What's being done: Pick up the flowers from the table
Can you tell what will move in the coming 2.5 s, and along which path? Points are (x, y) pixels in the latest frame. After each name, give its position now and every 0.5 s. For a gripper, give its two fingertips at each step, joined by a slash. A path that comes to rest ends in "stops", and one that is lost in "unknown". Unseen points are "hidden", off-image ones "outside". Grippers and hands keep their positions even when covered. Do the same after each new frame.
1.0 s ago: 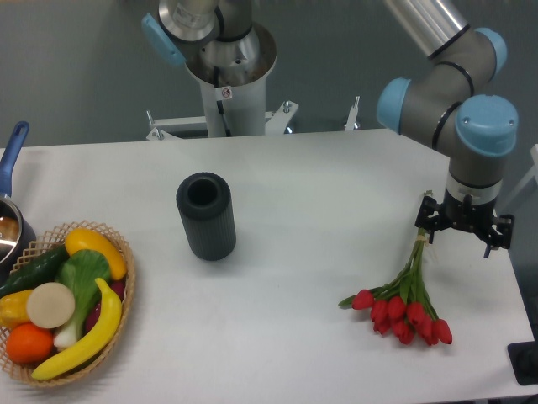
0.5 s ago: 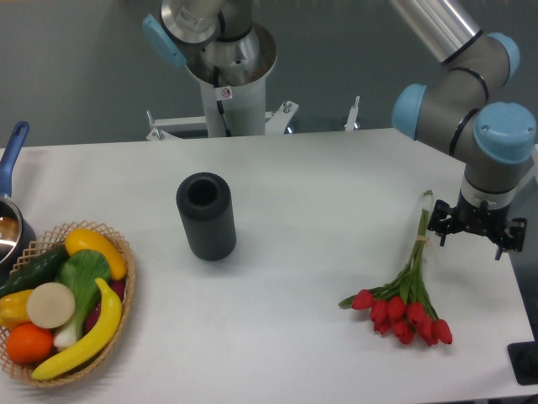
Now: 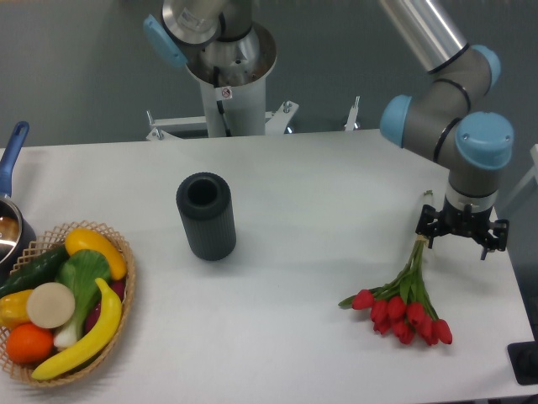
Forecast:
red tulip bouquet: (407, 295) (407, 295) (407, 295) (407, 295) (427, 288) (447, 281)
gripper: (481, 255)/(432, 245) (463, 261)/(417, 249) (444, 261)/(400, 248) (413, 267)/(411, 267) (420, 268)/(420, 268) (458, 253)/(458, 253)

